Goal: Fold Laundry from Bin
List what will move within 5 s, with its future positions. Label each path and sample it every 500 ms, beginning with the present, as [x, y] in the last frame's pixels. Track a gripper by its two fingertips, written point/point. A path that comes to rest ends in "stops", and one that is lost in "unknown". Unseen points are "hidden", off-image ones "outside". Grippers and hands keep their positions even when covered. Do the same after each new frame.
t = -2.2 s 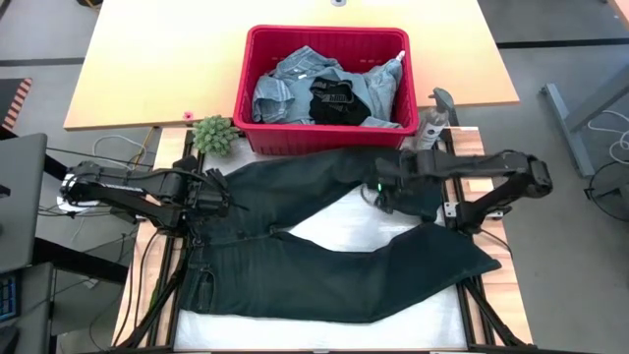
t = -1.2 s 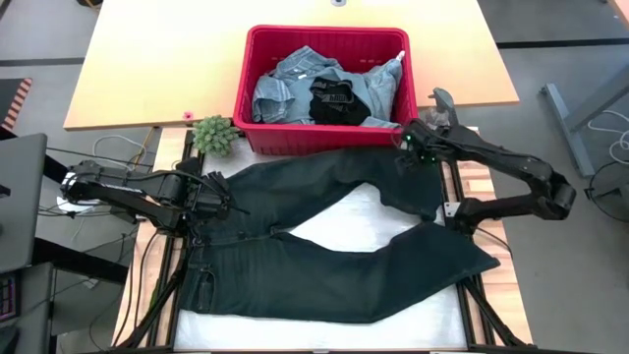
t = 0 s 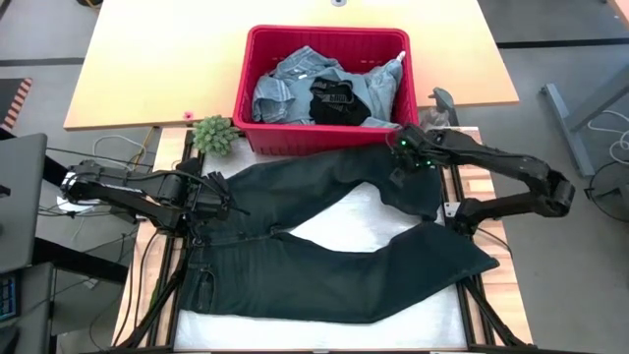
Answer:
dark jeans: [329, 240] [329, 242] [328, 244] [327, 249] [327, 249] [327, 249] [328, 249] [328, 249] [329, 251] [331, 262] [332, 266]
robot's left gripper: [214, 186]/[214, 187] [214, 185]/[214, 186] [215, 186]/[215, 186] [215, 186]/[215, 187] [215, 186]/[215, 187] [214, 187]/[215, 188] [215, 186]/[215, 186] [219, 183]/[219, 184] [218, 204]/[218, 205] [218, 228]/[218, 228] [217, 254]/[217, 255]
robot's right gripper: [401, 164]/[401, 164] [395, 190]/[397, 187] [384, 211]/[390, 205] [381, 223]/[385, 216] [392, 183]/[397, 173] [379, 188]/[383, 175] [383, 191]/[383, 190] [395, 154]/[396, 153] [399, 192]/[399, 191] [407, 241]/[407, 241] [411, 278]/[412, 277]

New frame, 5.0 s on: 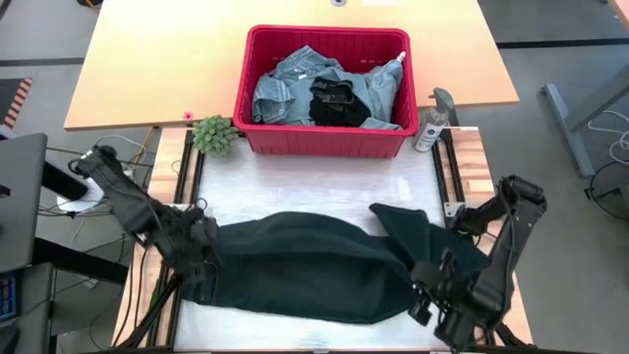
dark jeans: [332, 266] [332, 270] [332, 273] [332, 275] [332, 277] [332, 277] [332, 277] [330, 283] [329, 290] stops
robot's left gripper: [217, 254]/[217, 255] [219, 272]/[219, 273] [224, 285]/[224, 286] [229, 293]/[229, 294] [227, 301]/[228, 311] [233, 278]/[237, 288] [223, 277]/[225, 282] [217, 291]/[220, 295] [206, 308]/[209, 311] stops
robot's right gripper: [411, 278]/[412, 277] [422, 296]/[423, 295] [431, 308]/[432, 308] [431, 316]/[431, 315] [433, 317]/[434, 317] [435, 319]/[435, 318] [430, 317]/[431, 315] [409, 314]/[418, 304] [396, 274]/[405, 267] [423, 266]/[428, 264] [420, 255]/[421, 255]

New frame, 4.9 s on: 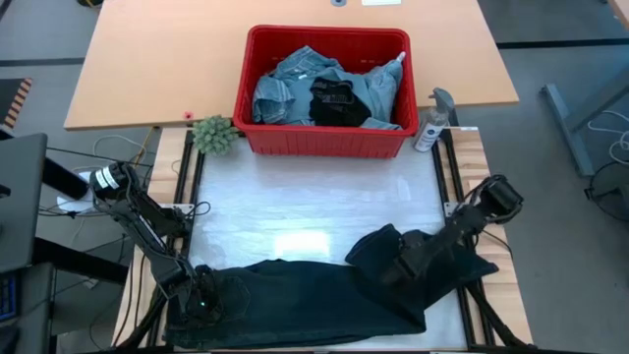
dark jeans: [329, 294] [314, 281] [309, 272] [312, 272] [312, 272] [312, 272] [312, 269] [314, 264] stops
robot's left gripper: [205, 311]/[208, 314] [206, 310]/[209, 313] [217, 305]/[221, 307] [220, 303]/[224, 305] [220, 303]/[225, 305] [220, 304]/[225, 305] [218, 302]/[223, 303] [220, 293]/[224, 295] [232, 284]/[235, 287] [232, 287]/[236, 289] [230, 296]/[234, 297]
robot's right gripper: [423, 257]/[424, 257] [385, 213]/[386, 213] [369, 194]/[371, 192] [370, 258]/[370, 246] [365, 258]/[366, 247] [391, 205]/[391, 205] [421, 201]/[422, 201] [428, 205]/[432, 203] [418, 184]/[423, 182] [397, 189]/[398, 189] [401, 228]/[401, 228]

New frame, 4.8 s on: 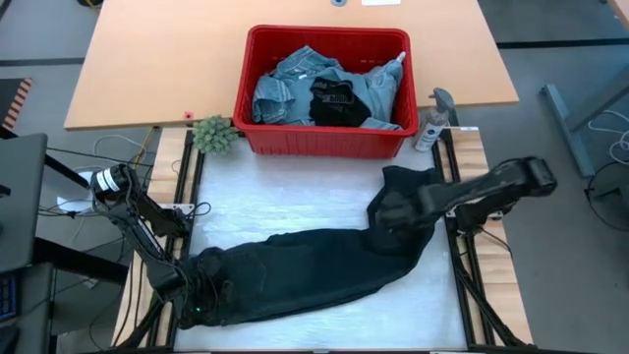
dark jeans: [316, 261] [313, 257] [312, 256] stops
robot's left gripper: [230, 290]/[234, 291] [232, 312]/[236, 313] [227, 324]/[230, 325] [222, 303]/[227, 304] [215, 301]/[219, 303] [215, 301]/[220, 303] [216, 300]/[220, 302] [218, 299]/[222, 301] [242, 304]/[245, 304] [238, 316]/[241, 316] [242, 312]/[245, 313]
robot's right gripper: [400, 220]/[401, 219] [386, 222]/[386, 222] [371, 193]/[371, 192] [415, 170]/[416, 169] [426, 179]/[431, 178] [414, 177]/[427, 175] [415, 183]/[417, 182] [421, 168]/[421, 169] [421, 144]/[421, 144] [373, 180]/[373, 180] [316, 237]/[316, 236]

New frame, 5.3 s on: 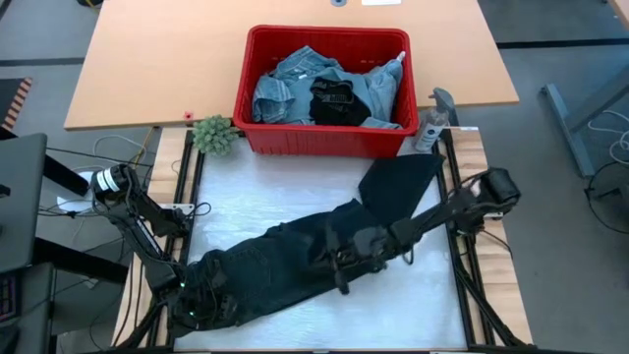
robot's left gripper: [242, 307]/[244, 308] [256, 294]/[257, 294] [291, 257]/[293, 258] [289, 221]/[291, 225] [282, 221]/[282, 232] [280, 223]/[278, 238] [286, 223]/[284, 233] [274, 242]/[274, 242] [247, 262]/[247, 262] [262, 252]/[261, 257] [272, 247]/[269, 262]
robot's right gripper: [304, 267]/[304, 266] [311, 294]/[310, 284] [335, 241]/[334, 225] [349, 226]/[347, 212] [348, 221]/[346, 207] [347, 219]/[347, 205] [347, 211]/[348, 197] [356, 202]/[359, 189] [360, 209]/[359, 195] stops

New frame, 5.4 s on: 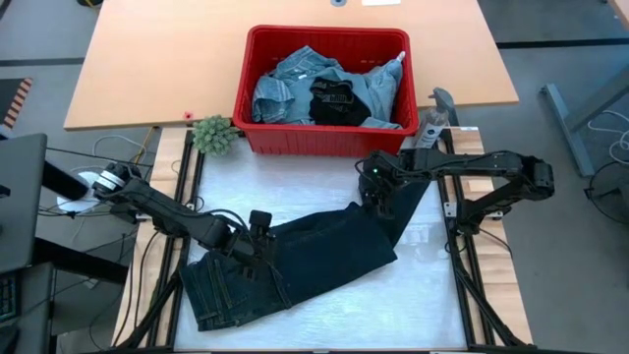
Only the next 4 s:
robot's left gripper: [275, 240]/[272, 253] [267, 248]/[267, 248] [249, 251]/[249, 252] [246, 255]/[246, 255] [245, 258]/[245, 259] [254, 259]/[254, 259] [256, 263]/[256, 263] [257, 261]/[257, 261] [259, 257]/[259, 257]
robot's right gripper: [365, 205]/[365, 191] [367, 202]/[363, 190] [363, 208]/[359, 197] [358, 208]/[352, 196] [372, 201]/[368, 190] [386, 181]/[386, 177] [389, 194]/[389, 194] [395, 197]/[395, 197] [406, 198]/[407, 198]

